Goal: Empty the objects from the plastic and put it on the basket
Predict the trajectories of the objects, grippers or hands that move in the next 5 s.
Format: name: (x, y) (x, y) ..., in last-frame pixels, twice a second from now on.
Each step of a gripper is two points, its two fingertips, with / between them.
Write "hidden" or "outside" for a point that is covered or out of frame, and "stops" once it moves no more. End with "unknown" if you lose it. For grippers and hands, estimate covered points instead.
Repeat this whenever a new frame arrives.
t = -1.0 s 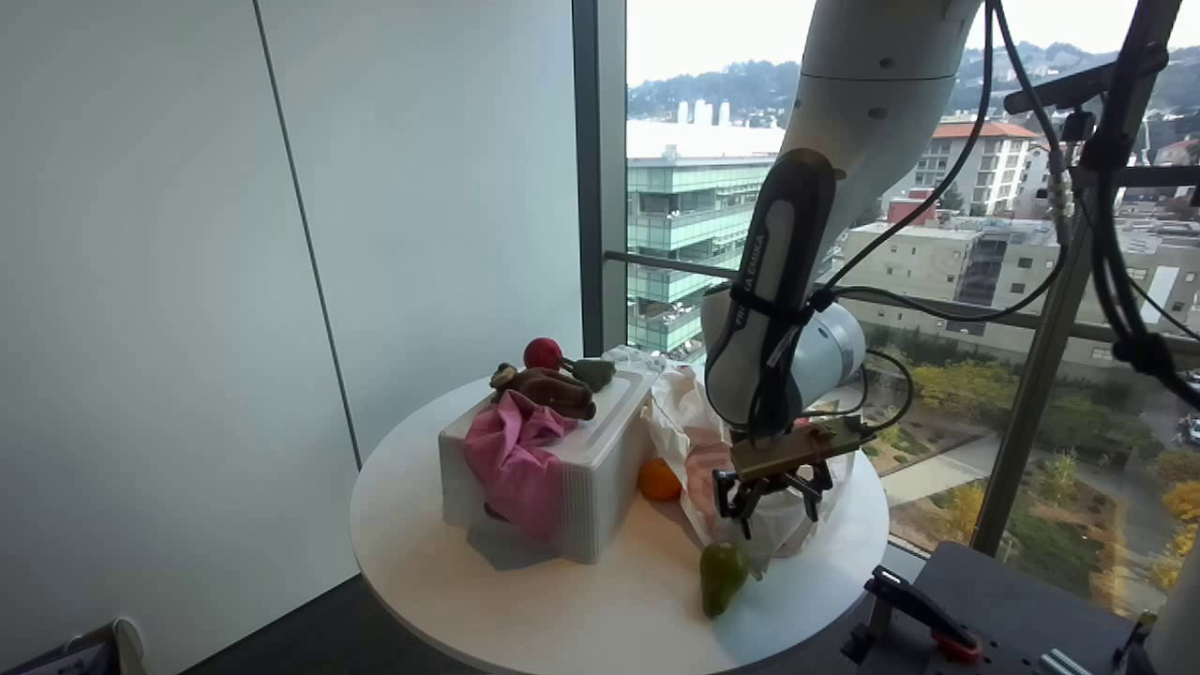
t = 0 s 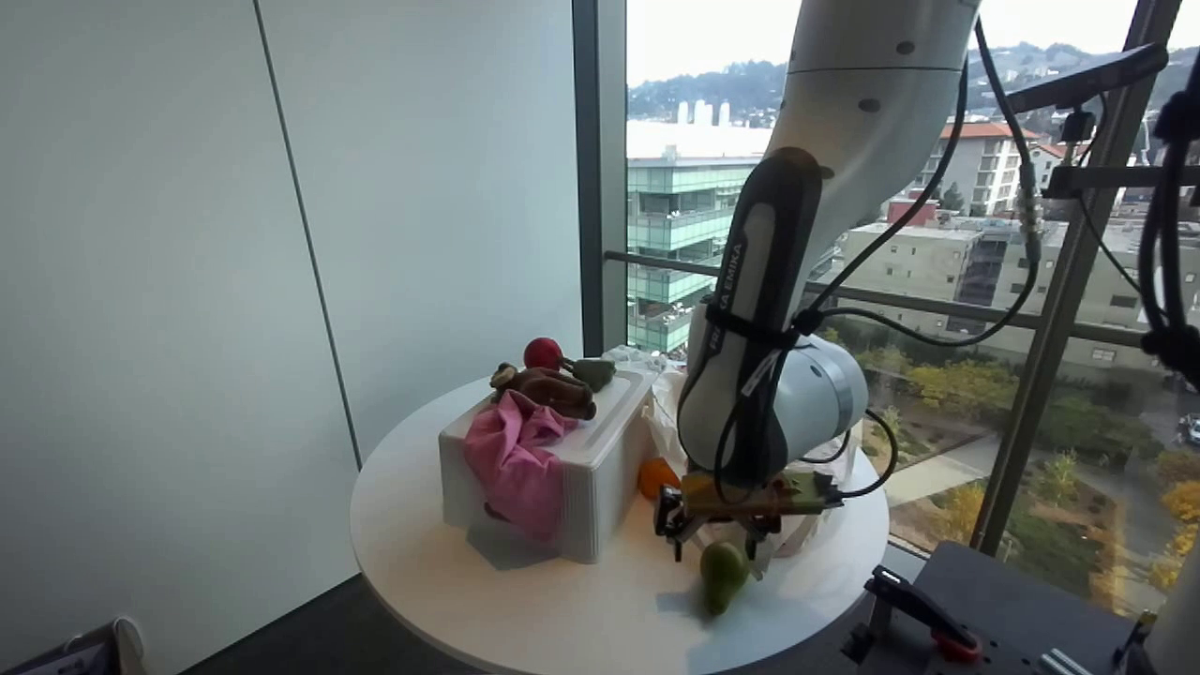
gripper: (746, 554)/(680, 557) (745, 559)/(682, 559) (741, 569)/(688, 570) (734, 559)/(689, 560) (688, 470)/(645, 466) (632, 383)/(591, 376) (580, 348)/(542, 342) (590, 354)/(547, 350) (616, 343)/(571, 340) (708, 332)/(662, 336) (775, 363)/(728, 379)

